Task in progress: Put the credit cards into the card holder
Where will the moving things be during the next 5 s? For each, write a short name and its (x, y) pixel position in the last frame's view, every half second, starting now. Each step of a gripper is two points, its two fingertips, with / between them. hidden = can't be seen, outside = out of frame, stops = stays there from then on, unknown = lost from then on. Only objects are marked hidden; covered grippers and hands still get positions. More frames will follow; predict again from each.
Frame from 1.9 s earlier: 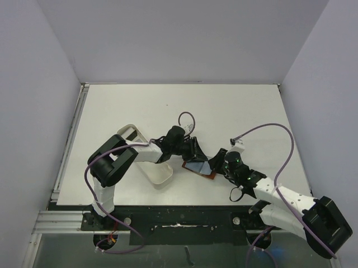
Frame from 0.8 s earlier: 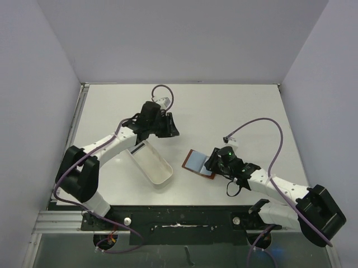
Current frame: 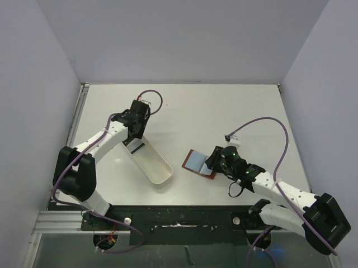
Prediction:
white oblong tray: (145, 155) (145, 155) (145, 154) (144, 154) (144, 154) (144, 153) (143, 151) (141, 148) stops
black credit card: hidden hidden hidden hidden hidden hidden hidden (134, 137) (136, 137) (146, 135) (162, 143)
robot's left gripper: (130, 132)/(136, 134) (124, 135)/(130, 138) (124, 134)/(127, 135) (130, 131)/(130, 131) (126, 131)/(130, 134) (125, 133)/(128, 134) (126, 133)/(127, 133) (129, 133)/(129, 133) (134, 136)/(134, 136) (150, 130)/(150, 130) (182, 136)/(182, 136)
robot's right gripper: (206, 162)/(210, 163) (206, 160)/(210, 161) (206, 159)/(211, 160) (206, 159)/(210, 160) (206, 159)/(210, 161) (206, 160)/(211, 161) (206, 160)/(211, 161) (206, 161)/(210, 162) (210, 167)/(215, 169) (212, 168)/(215, 169) (212, 164)/(215, 164)

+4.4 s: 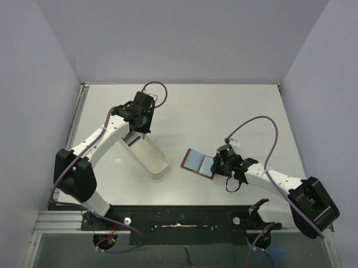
black credit card: (144, 134) (161, 142) (177, 149) (194, 157) (195, 160) (196, 162) (198, 162) (200, 163) (201, 164) (202, 164) (204, 165)
robot's left gripper: (145, 131)/(145, 131) (179, 134)/(179, 134) (192, 149)/(192, 149) (192, 156)/(192, 156) (192, 161)/(192, 161) (193, 162)/(193, 162) (194, 162)/(194, 162) (196, 163)/(196, 163) (196, 164)/(198, 163) (197, 164)/(200, 163) (200, 166)/(202, 166)

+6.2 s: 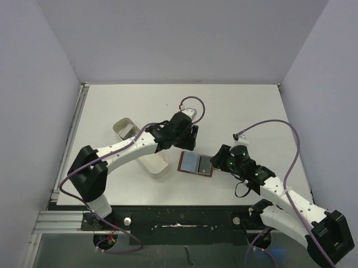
white oblong tray: (141, 147) (141, 147) (141, 147) (141, 147) (142, 147) (142, 147) (139, 144) (137, 141) stops
black credit card: (128, 132) hidden hidden hidden hidden hidden hidden hidden hidden hidden (167, 137)
robot's left gripper: (184, 142)/(194, 144) (139, 124)/(147, 126) (125, 127)/(132, 131) (123, 127)/(130, 131) (121, 127)/(128, 132) (121, 127)/(125, 129) (122, 127)/(123, 127) (124, 125)/(124, 125) (128, 128)/(128, 128) (141, 124)/(141, 124) (165, 138)/(165, 138)
robot's right gripper: (211, 160)/(217, 161) (210, 159)/(215, 160) (209, 158)/(215, 160) (209, 158)/(215, 159) (210, 158)/(216, 159) (211, 158)/(216, 159) (211, 158)/(216, 159) (211, 158)/(216, 160) (210, 159)/(216, 160) (206, 152)/(210, 153) (197, 145)/(200, 146)

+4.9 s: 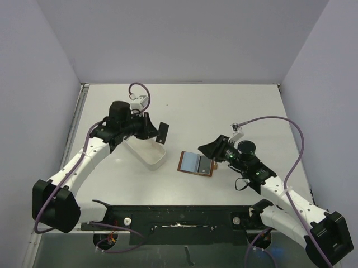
black credit card: (162, 133) (176, 144) (183, 149) (189, 150) (198, 152) (200, 156) (201, 157) (202, 160) (202, 161) (201, 162) (199, 162)
robot's left gripper: (159, 133)/(159, 133) (173, 147)/(173, 147) (179, 150)/(179, 150) (177, 149)/(179, 149) (181, 154)/(183, 155) (182, 161)/(182, 161) (181, 166)/(181, 166) stops
robot's right gripper: (199, 147)/(202, 148) (192, 142)/(195, 143) (189, 142)/(190, 142) (191, 144)/(191, 144) (202, 145)/(202, 145) (205, 148)/(205, 148) (205, 149)/(205, 149) (206, 152)/(206, 152) (207, 154)/(207, 154) (205, 154)/(205, 154) (203, 156)/(203, 156)

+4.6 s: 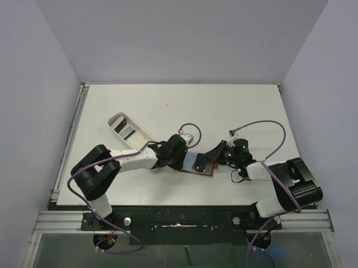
robot's left gripper: (182, 167)/(182, 167) (183, 167)/(183, 167) (183, 167)/(183, 167) (186, 169)/(186, 169) (187, 169)/(187, 169) (187, 169)/(187, 169) (186, 168)/(187, 169) (186, 159)/(189, 160) (185, 161)/(191, 161) (188, 162)/(193, 161) (190, 162)/(192, 161)
robot's right gripper: (204, 155)/(204, 155) (203, 156)/(203, 156) (202, 156)/(202, 156) (201, 155)/(206, 158) (198, 158)/(204, 161) (194, 159)/(199, 161) (199, 162)/(201, 163) (200, 163)/(201, 164) stops

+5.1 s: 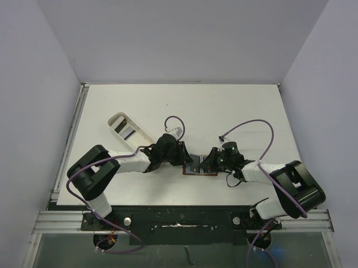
robot's left gripper: (190, 161)/(193, 161) (192, 162)/(195, 161) (194, 163)/(196, 162) (199, 159)/(201, 159) (203, 159)/(205, 158) (202, 154)/(205, 154) (161, 122)/(165, 123) (122, 116)/(128, 118) (119, 118)/(124, 121) (117, 122)/(122, 125) (116, 120)/(118, 122)
robot's right gripper: (199, 166)/(200, 166) (199, 166)/(200, 166) (199, 166)/(201, 166) (202, 165)/(204, 166) (209, 161)/(214, 162) (212, 160)/(217, 162) (210, 161)/(216, 163) (208, 157)/(213, 158) (208, 156)/(213, 157) stops

